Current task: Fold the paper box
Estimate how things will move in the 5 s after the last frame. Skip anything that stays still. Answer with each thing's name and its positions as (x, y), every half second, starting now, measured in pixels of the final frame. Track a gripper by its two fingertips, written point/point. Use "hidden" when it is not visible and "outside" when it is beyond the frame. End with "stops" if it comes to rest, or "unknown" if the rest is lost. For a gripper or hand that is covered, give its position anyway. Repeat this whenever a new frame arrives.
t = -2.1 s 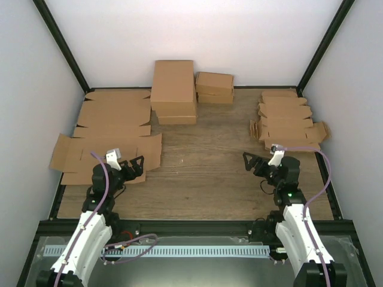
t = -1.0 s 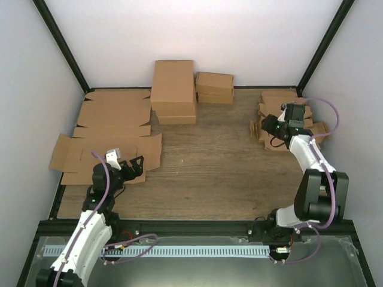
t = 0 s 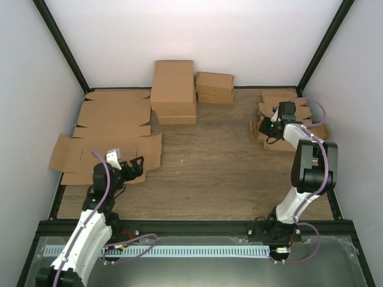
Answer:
small brown cardboard box blank: (287, 119) (291, 117) (293, 104) (268, 93) (198, 143) (169, 192) (166, 200) (166, 200) (166, 200) stops
robot's left gripper: (127, 162)/(143, 157) (127, 162)/(143, 157) (128, 156)/(141, 147) (130, 146)/(142, 141) (131, 157)/(143, 149) (132, 160)/(144, 151) (132, 170)/(146, 160) (129, 168)/(142, 158) (131, 169)/(143, 158) stops
robot's right gripper: (262, 128)/(262, 128) (276, 110)/(277, 110) (295, 86)/(296, 86) (275, 82)/(275, 82) (211, 149)/(211, 148) (187, 194)/(194, 188) (206, 198)/(218, 197) (205, 204)/(214, 206) (202, 204)/(209, 206) (201, 203)/(207, 206) (201, 202)/(201, 202)

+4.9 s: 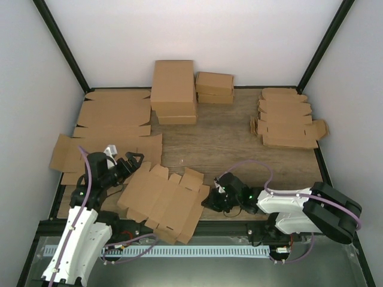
small brown cardboard box blank: (164, 201) (168, 175) (174, 174) (176, 168) (178, 162) (177, 162) (178, 163) (181, 170) (185, 175) (195, 173) (195, 176)
robot's left gripper: (131, 167)/(143, 156) (135, 148)/(148, 141) (148, 136)/(166, 140) (147, 133)/(169, 144) (141, 139)/(163, 150) (164, 134)/(179, 154) (188, 138)/(195, 158) (193, 139)/(194, 143) (192, 136)/(192, 136) (175, 139)/(175, 139) (162, 154)/(162, 154)
robot's right gripper: (202, 204)/(202, 204) (202, 173)/(203, 173) (211, 163)/(212, 163) (214, 157)/(214, 157) (214, 157)/(215, 156) (213, 158)/(214, 157) (210, 156)/(211, 155) (209, 157)/(210, 156) (206, 161)/(218, 153) (211, 158)/(234, 150) (217, 165)/(240, 162)

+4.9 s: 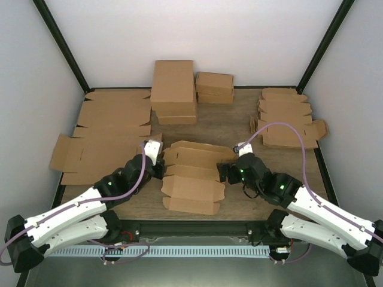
small brown cardboard box blank: (195, 176) (196, 174) (197, 173) (201, 174) (200, 172) (199, 171) (201, 172) (201, 171) (200, 169) (206, 165) (208, 162)
robot's left gripper: (163, 153)/(164, 153) (158, 160)/(158, 160) (159, 166)/(159, 166) (161, 169)/(161, 169) (160, 169)/(160, 169) (159, 169)/(159, 169) (160, 170)/(160, 170) (161, 170)/(161, 170) (155, 163)/(171, 170) (172, 156)/(190, 163) (186, 159)/(200, 165)
robot's right gripper: (217, 164)/(240, 160) (215, 172)/(234, 172) (202, 179)/(219, 180) (195, 141)/(206, 158) (205, 140)/(210, 154) (204, 139)/(209, 150) (201, 129)/(208, 144) (198, 135)/(203, 144) (204, 149)/(204, 150) (208, 159)/(208, 159) (216, 138)/(218, 139)

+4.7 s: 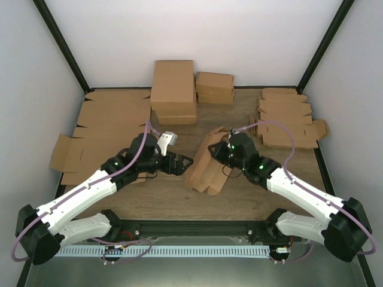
small brown cardboard box blank: (210, 163) (207, 160) (204, 160) (200, 163) (200, 163) (200, 163) (204, 163) (211, 166) (213, 170) (203, 178) (206, 183)
robot's left gripper: (177, 156)/(193, 162) (189, 162)/(202, 167) (172, 156)/(189, 158) (165, 150)/(180, 152) (164, 147)/(178, 149) (166, 148)/(180, 150) (173, 150)/(182, 151) (185, 153)/(190, 154) (191, 152)/(191, 152) (182, 154)/(183, 155) (190, 160)/(190, 160)
robot's right gripper: (209, 147)/(210, 148) (220, 150)/(221, 150) (212, 153)/(215, 155) (218, 168)/(218, 168) (219, 173)/(219, 173) (224, 179)/(224, 179) (226, 183)/(226, 183) (227, 185)/(227, 185) (227, 187)/(227, 187) (226, 186)/(226, 186) (224, 190)/(224, 190)

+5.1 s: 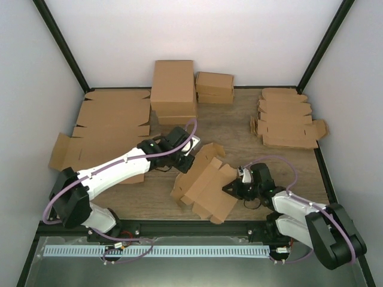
small brown cardboard box blank: (206, 184) (213, 191) (215, 193) (216, 194) (213, 190) (213, 191) (214, 193) stops
robot's left gripper: (191, 162)/(191, 162) (193, 167)/(193, 167) (198, 167)/(198, 167) (201, 167)/(201, 167) (198, 166)/(205, 172) (190, 160)/(206, 171) (198, 171)/(211, 181) (199, 174)/(210, 183) stops
robot's right gripper: (223, 189)/(224, 189) (218, 168)/(222, 172) (205, 151)/(211, 160) (207, 158)/(210, 162) (209, 163)/(209, 164) (213, 171)/(213, 171) (214, 172)/(214, 172) (214, 173)/(214, 173) (215, 173)/(217, 175) (223, 161)/(227, 162) (222, 163)/(222, 163)

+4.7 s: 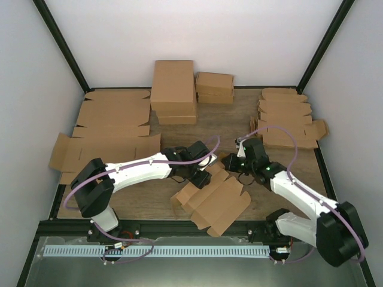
robot's left gripper: (200, 175)/(209, 182) (201, 177)/(209, 184) (202, 180)/(210, 188) (204, 181)/(212, 190) stops
robot's right gripper: (223, 160)/(223, 160) (220, 165)/(220, 165) (221, 170)/(221, 170) (224, 173)/(226, 173) (231, 175)/(231, 175) (230, 174)/(230, 174) (234, 177)/(234, 177) (223, 177)/(223, 177) (228, 176)/(228, 176) (230, 178)/(230, 178) (223, 179)/(223, 179)

